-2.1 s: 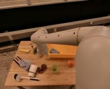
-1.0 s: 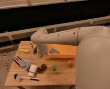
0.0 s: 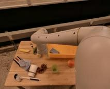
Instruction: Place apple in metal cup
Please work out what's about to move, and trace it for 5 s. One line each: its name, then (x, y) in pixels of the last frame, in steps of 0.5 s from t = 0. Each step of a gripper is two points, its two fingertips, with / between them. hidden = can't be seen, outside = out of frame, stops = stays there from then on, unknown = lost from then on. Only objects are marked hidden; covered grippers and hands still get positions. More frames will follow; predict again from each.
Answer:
red apple: (71, 63) (71, 63) (71, 63) (71, 63) (71, 63) (71, 63) (71, 63) (71, 64) (71, 64) (71, 63) (67, 60)
robot's right gripper: (38, 58)/(49, 57) (44, 59)/(55, 58) (54, 58)/(64, 57) (60, 59)/(70, 59) (65, 60)/(75, 61) (66, 61)/(75, 62) (66, 62)/(75, 63) (66, 62)/(76, 63) (66, 62)/(75, 63) (69, 63)/(72, 63) (66, 60)/(67, 60)

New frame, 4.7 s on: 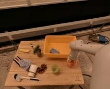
red apple: (71, 63) (64, 58) (56, 53) (51, 52) (45, 51) (40, 51) (40, 51) (40, 51) (41, 49) (41, 46) (41, 47)
robot's right gripper: (70, 63)/(71, 63) (63, 58)/(63, 58) (55, 54)/(55, 54) (47, 53)/(48, 53) (40, 51)/(41, 51) (40, 50)/(40, 50) (40, 50)/(40, 50) (40, 50)/(40, 50) (41, 48)/(41, 48) (41, 46)/(42, 46) (41, 46)/(41, 46)

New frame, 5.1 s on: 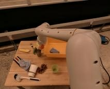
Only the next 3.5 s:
red apple: (41, 47) (39, 47) (38, 48) (38, 49) stops
robot's right gripper: (40, 46)/(41, 46) (38, 47)/(39, 47) (37, 48)/(37, 48) (35, 50)/(38, 48) (33, 52)/(41, 46) (34, 51)/(42, 45) (33, 49)/(41, 43) (32, 47)/(41, 41)

